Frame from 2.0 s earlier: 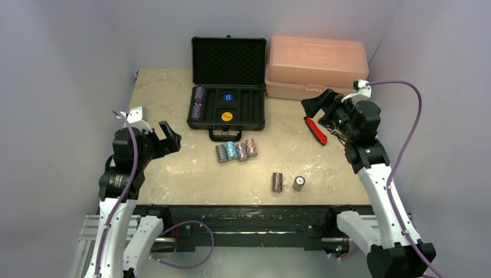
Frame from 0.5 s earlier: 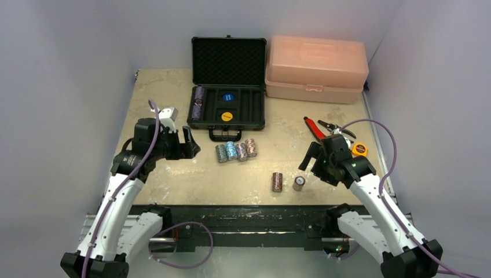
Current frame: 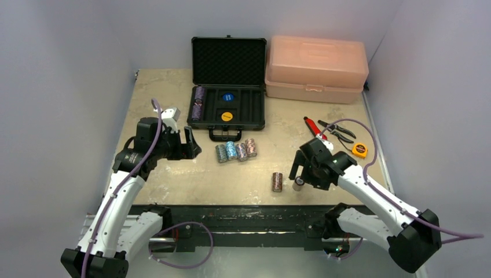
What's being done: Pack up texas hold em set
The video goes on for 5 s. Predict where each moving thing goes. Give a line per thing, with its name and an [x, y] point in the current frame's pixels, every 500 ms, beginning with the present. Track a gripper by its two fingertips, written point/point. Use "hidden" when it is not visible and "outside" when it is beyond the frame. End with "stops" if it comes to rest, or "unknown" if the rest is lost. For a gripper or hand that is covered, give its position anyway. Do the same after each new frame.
brown poker chip stack: [298, 184] [298, 184] [298, 184] [298, 178] [285, 161] [271, 155] [258, 155] [246, 157] [243, 160] [238, 160] [237, 160]
robot's left gripper: [183, 150]/[201, 150] [183, 151]/[201, 151] [183, 151]/[201, 150] [184, 151]/[201, 151] [186, 151]/[203, 151] [196, 151]/[211, 157] [197, 143]/[212, 152] [214, 149]/[221, 165] [226, 155]/[230, 172] [233, 153]/[236, 168] [233, 152]/[236, 167]
robot's right gripper: [292, 177]/[313, 185] [292, 180]/[310, 186] [295, 181]/[305, 183] [295, 177]/[304, 180] [285, 159]/[294, 161] [266, 151]/[275, 151] [257, 155]/[264, 153] [248, 155]/[252, 152] [244, 159]/[248, 156] [238, 161]/[242, 157] [236, 161]/[240, 157]

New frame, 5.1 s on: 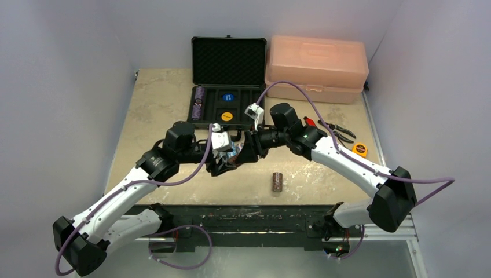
brown poker chip stack: [237, 160] [236, 159] [236, 157] [235, 157] [235, 157] [232, 155] [229, 150] [226, 146] hidden [213, 99] [211, 97]
robot's left gripper: [234, 152]/[237, 167] [235, 154]/[238, 166] [236, 155]/[238, 164] [236, 155]/[238, 163] [232, 155]/[235, 163] [230, 154]/[233, 162] [228, 153]/[233, 160] [217, 139]/[224, 143] [210, 124]/[218, 127] [207, 102]/[215, 103] [212, 94]/[220, 96]
robot's right gripper: [236, 161]/[240, 157] [235, 160]/[239, 156] [235, 159]/[239, 155] [235, 158]/[239, 154] [230, 152]/[240, 144] [246, 126]/[265, 120] [277, 118]/[300, 119] [276, 122]/[299, 123] [276, 125]/[299, 126] [279, 135]/[302, 136] [279, 139]/[301, 140]

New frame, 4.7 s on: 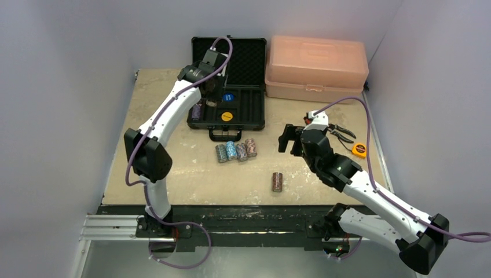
robot's left gripper: [210, 97]/[218, 99] [209, 93]/[217, 95] [207, 97]/[214, 99] [205, 96]/[212, 97] [207, 99]/[214, 99] [207, 98]/[214, 99] [205, 94]/[216, 95] [205, 103]/[207, 103] [209, 108]/[210, 108] [209, 106]/[211, 106] [210, 103]/[212, 103]
robot's right gripper: [280, 137]/[302, 139] [279, 140]/[301, 141] [279, 143]/[302, 144] [278, 148]/[300, 148] stops

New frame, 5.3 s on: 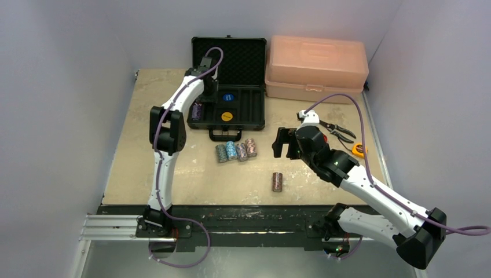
robot's left gripper: [209, 104]/[213, 104] [198, 98]/[215, 99] [196, 77]/[217, 78] [188, 85]/[211, 84] [185, 116]/[209, 117] [189, 132]/[210, 135] [206, 139]/[218, 142] [211, 142]/[222, 146] stops
robot's right gripper: [273, 145]/[295, 144] [273, 144]/[295, 143] [275, 142]/[297, 142] [278, 140]/[300, 140] [279, 141]/[301, 143] [277, 154]/[298, 158] [273, 172]/[291, 176] [272, 177]/[288, 181] [275, 178]/[283, 180] [274, 178]/[283, 180] [273, 169]/[281, 171]

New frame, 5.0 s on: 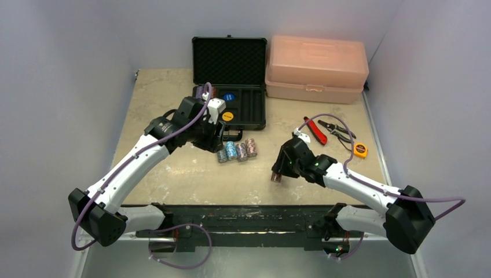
brown poker chip stack: [277, 174] [272, 164] [265, 149] [257, 134] [250, 126] [245, 127] [242, 128] [241, 127] [241, 126] [240, 125] [236, 124]
robot's left gripper: [213, 144]/[223, 148] [215, 144]/[225, 149] [228, 145]/[236, 150] [233, 132]/[241, 136] [239, 128]/[244, 135] [238, 130]/[244, 140] [238, 129]/[244, 140] [238, 130]/[244, 139] stops
robot's right gripper: [273, 168]/[281, 171] [268, 158]/[276, 160] [260, 139]/[266, 140] [255, 131]/[260, 130] [248, 122]/[252, 119] [244, 126]/[246, 121] [241, 129]/[242, 124] [241, 128]/[242, 123] [240, 127]/[240, 123] [240, 127]/[241, 121] [249, 123]/[254, 115]

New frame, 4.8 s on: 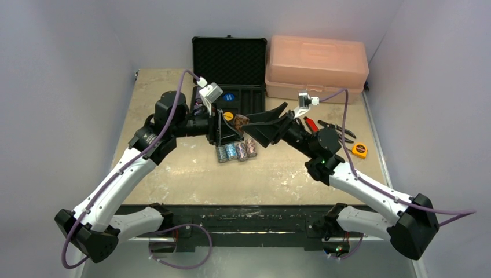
brown poker chip stack: [239, 125] [230, 122] [220, 118] [211, 115] stops
robot's left gripper: [240, 132]/[243, 136] [235, 130]/[239, 133] [223, 128]/[230, 129] [208, 121]/[216, 121] [205, 117]/[213, 117] [205, 113]/[213, 113] [205, 113]/[212, 114] [206, 114]/[213, 114] [206, 113]/[213, 113] [206, 112]/[213, 113] [202, 111]/[214, 112]
robot's right gripper: [244, 126]/[246, 117] [266, 123]/[276, 115] [272, 127]/[289, 124] [278, 131]/[298, 130] [281, 132]/[302, 131] stops

